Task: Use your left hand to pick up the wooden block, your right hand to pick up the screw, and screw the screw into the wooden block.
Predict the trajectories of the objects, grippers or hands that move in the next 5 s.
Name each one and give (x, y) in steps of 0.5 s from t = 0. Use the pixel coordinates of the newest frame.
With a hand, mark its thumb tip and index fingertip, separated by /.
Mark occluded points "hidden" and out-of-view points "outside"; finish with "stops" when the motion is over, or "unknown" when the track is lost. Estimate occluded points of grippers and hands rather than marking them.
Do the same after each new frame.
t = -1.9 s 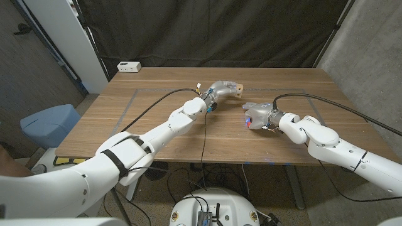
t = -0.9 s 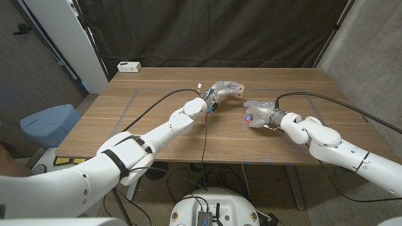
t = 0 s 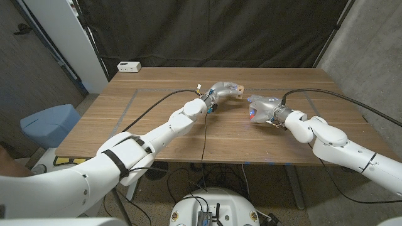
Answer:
wooden block with holes: (239, 92) (240, 92) (241, 92) (242, 91) (243, 91) (244, 90) (245, 89) (246, 89) (248, 89) stops
red-headed screw: (252, 117) (254, 112) (256, 106) (259, 101) (262, 95) (265, 89) (265, 83) (264, 79) (263, 75) (261, 75) (260, 74)
left robot hand: (238, 94)/(239, 88) (239, 94)/(239, 88) (240, 94)/(239, 88) (242, 94)/(240, 88) (243, 94)/(240, 88) (245, 93)/(241, 87) (246, 93)/(243, 86) (247, 92)/(244, 86) (248, 92)/(245, 86) stops
right robot hand: (251, 120)/(251, 114) (253, 116)/(254, 108) (255, 111)/(257, 103) (258, 105)/(260, 98) (260, 99)/(264, 92) (261, 93)/(267, 86) (261, 87)/(267, 81) (260, 82)/(266, 77) (259, 78)/(265, 73) (258, 77)/(263, 73) (256, 76)/(262, 72)

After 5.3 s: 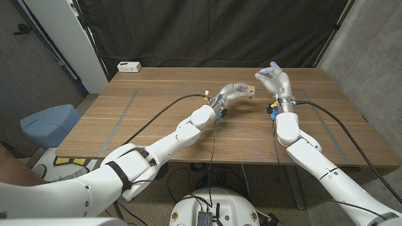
red-headed screw: (259, 73) (259, 74) (259, 75) (259, 77) (259, 77) (259, 78) (259, 79) (259, 80) stops
right robot hand: (255, 75)/(261, 72) (255, 76)/(262, 73) (255, 77)/(262, 74) (254, 78)/(261, 75) (254, 79)/(261, 76) (255, 80)/(261, 77) (255, 81)/(261, 78) (255, 82)/(261, 79) stops

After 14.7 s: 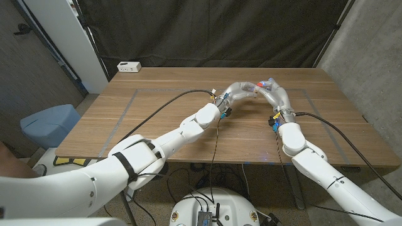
right robot hand: (255, 88)/(262, 83) (256, 87)/(263, 82) (258, 86)/(265, 80) (259, 85)/(266, 79) (260, 84)/(266, 76) (260, 82)/(267, 74) (261, 81)/(267, 72) (260, 82)/(266, 73) (260, 83)/(265, 74) (258, 85)/(263, 77) (258, 86)/(263, 78)

